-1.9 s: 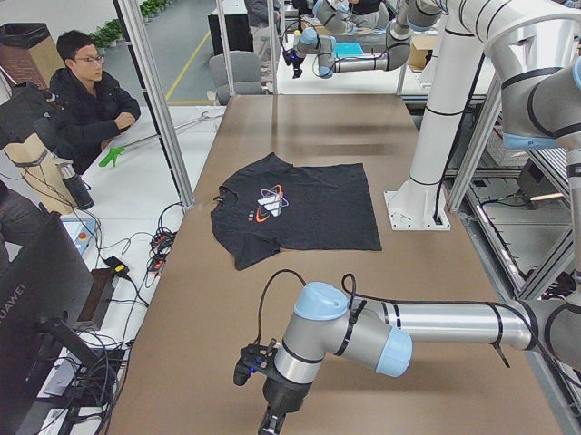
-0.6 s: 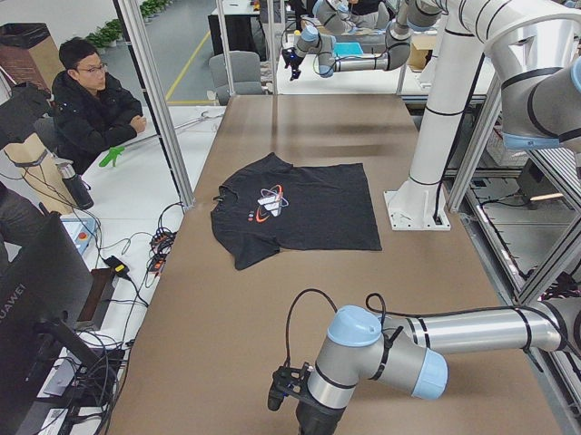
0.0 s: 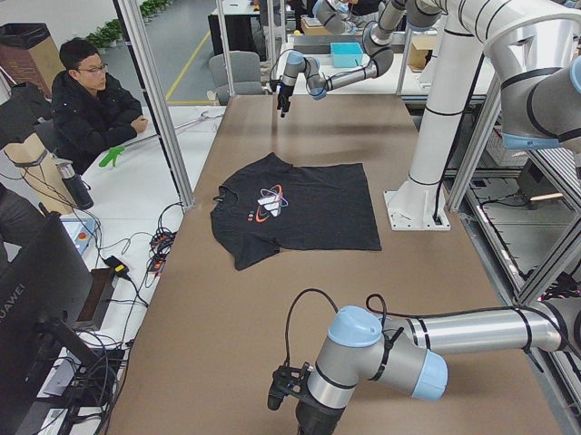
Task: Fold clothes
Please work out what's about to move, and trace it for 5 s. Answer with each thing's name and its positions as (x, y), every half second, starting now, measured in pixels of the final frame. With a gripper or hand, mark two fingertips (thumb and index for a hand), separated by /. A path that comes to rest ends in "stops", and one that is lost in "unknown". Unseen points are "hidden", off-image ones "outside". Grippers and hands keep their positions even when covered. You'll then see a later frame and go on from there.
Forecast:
right gripper: (281, 117)/(286, 114) (278, 128)/(283, 126) (275, 139)/(279, 137) (272, 151)/(276, 149) (271, 151)/(275, 150) (271, 151)/(274, 150) (269, 155)/(272, 154) (267, 161)/(270, 160) (266, 167)/(269, 166) (265, 173)/(268, 172) (274, 173)/(277, 171)

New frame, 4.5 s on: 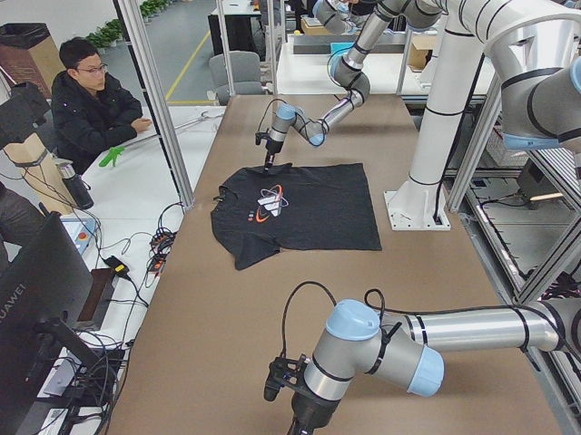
left gripper: outside outside outside (278, 419)/(291, 419) (256, 381)/(266, 382) (235, 344)/(241, 345) (226, 313)/(232, 315) (227, 288)/(234, 290) (229, 274)/(236, 276) stops
right gripper: (265, 173)/(268, 172) (273, 173)/(277, 171) (282, 172)/(286, 171) (289, 170)/(294, 168) (295, 165)/(300, 163) (301, 160)/(306, 158) stops

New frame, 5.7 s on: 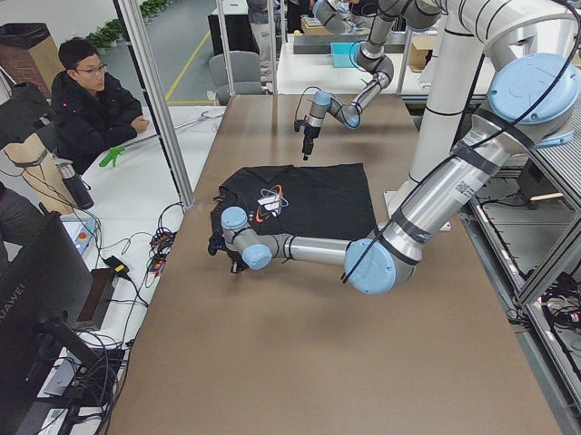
left gripper: (233, 272)/(239, 273) (235, 265)/(239, 266) (240, 249)/(244, 250) (249, 227)/(253, 228) (251, 221)/(256, 221) (251, 222)/(256, 222) (249, 222)/(255, 222) (250, 222)/(257, 221) (278, 218)/(286, 218) (306, 215)/(314, 214) (325, 215)/(333, 215)
right gripper: (303, 160)/(308, 159) (303, 160)/(308, 159) (303, 161)/(308, 159) (303, 161)/(308, 159) (303, 162)/(308, 160) (303, 163)/(308, 161) (303, 163)/(307, 161) (302, 162)/(307, 160) (303, 161)/(308, 159) (305, 160)/(309, 158) (332, 160)/(337, 158)
human hand on the left: (143, 117)/(148, 121) (143, 117)/(148, 121) (143, 117)/(148, 121) (143, 117)/(148, 121) (138, 117)/(143, 122) (131, 118)/(136, 124) (120, 127)/(121, 133) (108, 140)/(103, 146) outside outside outside

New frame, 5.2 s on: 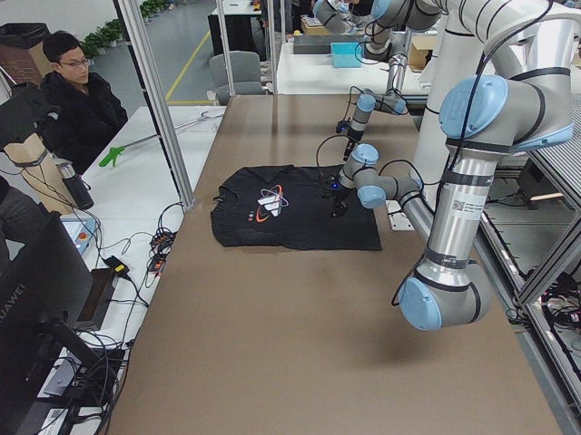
left gripper: (332, 216)/(341, 215) (334, 216)/(343, 215) (334, 219)/(344, 218) (334, 222)/(344, 221) (335, 220)/(345, 219) (335, 218)/(345, 217) (352, 226)/(362, 225) (374, 236)/(383, 235) (383, 244)/(391, 243) (385, 252)/(393, 250) (385, 254)/(391, 253)
right gripper: (343, 160)/(348, 159) (353, 161)/(357, 159) (359, 162)/(364, 160) (365, 163)/(369, 161) stops

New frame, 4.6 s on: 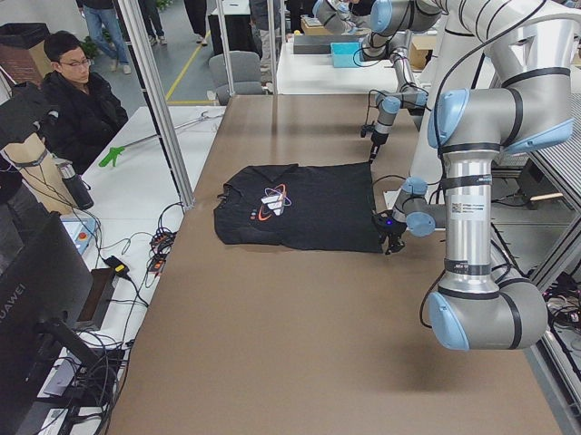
black printed T-shirt: (300, 207) (300, 207) (300, 206) (300, 206) (297, 205) (291, 204) (285, 203) (278, 202) (271, 200) (267, 201) (264, 202)
left gripper: (386, 254)/(394, 252) (385, 254)/(391, 253) (384, 252)/(388, 251) (382, 247)/(386, 246) (372, 240)/(376, 240) (352, 231)/(356, 231) (332, 222)/(336, 222) (313, 214)/(317, 214) (294, 208)/(298, 208) (274, 211)/(278, 211) (253, 215)/(258, 215)
right gripper: (369, 163)/(371, 162) (369, 163)/(371, 162) (369, 162)/(371, 161) (369, 161)/(371, 160) (361, 158)/(364, 157) (344, 151)/(347, 150) (327, 145)/(330, 144) (309, 137)/(311, 136) (291, 130)/(293, 129) (278, 134)/(281, 133) (265, 137)/(268, 136)

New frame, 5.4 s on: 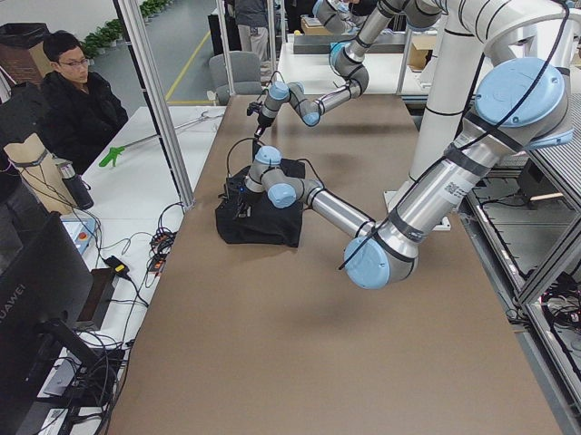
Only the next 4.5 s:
black printed T-shirt: (261, 203) (259, 204) (258, 205) (258, 207) (258, 207) (258, 207) (258, 207) (259, 206) (271, 203) (281, 200)
left gripper: (236, 217)/(241, 217) (231, 226)/(236, 226) (226, 235)/(232, 235) (226, 243)/(236, 240) (226, 238)/(236, 235) (227, 233)/(237, 231) (227, 230)/(237, 227) stops
right gripper: (254, 140)/(257, 140) (250, 145)/(253, 144) (247, 150)/(250, 149) (247, 152)/(252, 152) (264, 156)/(269, 156) (282, 160)/(286, 160) (294, 164)/(299, 164) (300, 166)/(304, 165) (318, 163)/(321, 163) (335, 161)/(338, 160)

